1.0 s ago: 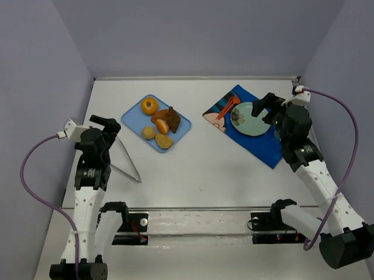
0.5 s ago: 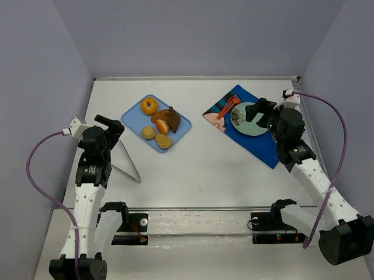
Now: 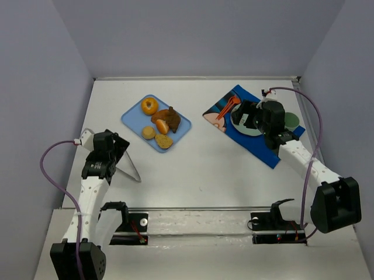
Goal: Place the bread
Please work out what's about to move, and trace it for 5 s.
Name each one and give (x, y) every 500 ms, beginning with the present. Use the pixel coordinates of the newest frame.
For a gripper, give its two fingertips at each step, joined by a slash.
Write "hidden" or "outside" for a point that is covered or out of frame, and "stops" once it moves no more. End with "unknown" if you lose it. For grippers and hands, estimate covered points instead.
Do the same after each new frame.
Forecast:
metal tongs: (119, 157) (119, 157) (119, 156) (117, 153) (138, 122) (179, 116) (171, 117) (168, 121) (170, 121) (189, 109) (225, 115)
dark brown croissant: (172, 119) (172, 119) (172, 119) (172, 119) (172, 119) hidden (172, 119) (172, 119) (174, 119) (199, 104) (237, 115)
robot's left gripper: (112, 158)/(124, 141) (121, 172)/(133, 156) (119, 170)/(131, 155) (122, 160)/(122, 160) (157, 118)/(160, 117) (175, 121)/(185, 122) (160, 120)/(174, 120) (161, 126)/(174, 127) (168, 126)/(173, 127) (179, 114)/(184, 115) (233, 112)/(237, 113)
robot's right gripper: (233, 112)/(250, 116) (232, 112)/(249, 115) (233, 112)/(251, 115) (236, 111)/(254, 114) (237, 108)/(255, 111) (242, 108)/(261, 110) (242, 109)/(260, 111) (242, 109)/(260, 112) (243, 109)/(262, 112) (252, 111)/(271, 116) (263, 111)/(282, 119)

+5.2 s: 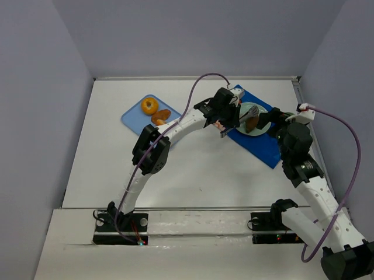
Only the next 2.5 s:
metal tongs: (240, 120) (234, 111) (219, 104) (187, 140) (183, 159) (185, 166)
robot's left gripper: (235, 124)/(239, 125) (231, 117)/(242, 121) (211, 105)/(222, 108) (174, 150)/(185, 152) (170, 160)/(184, 164) (168, 143)/(187, 146)

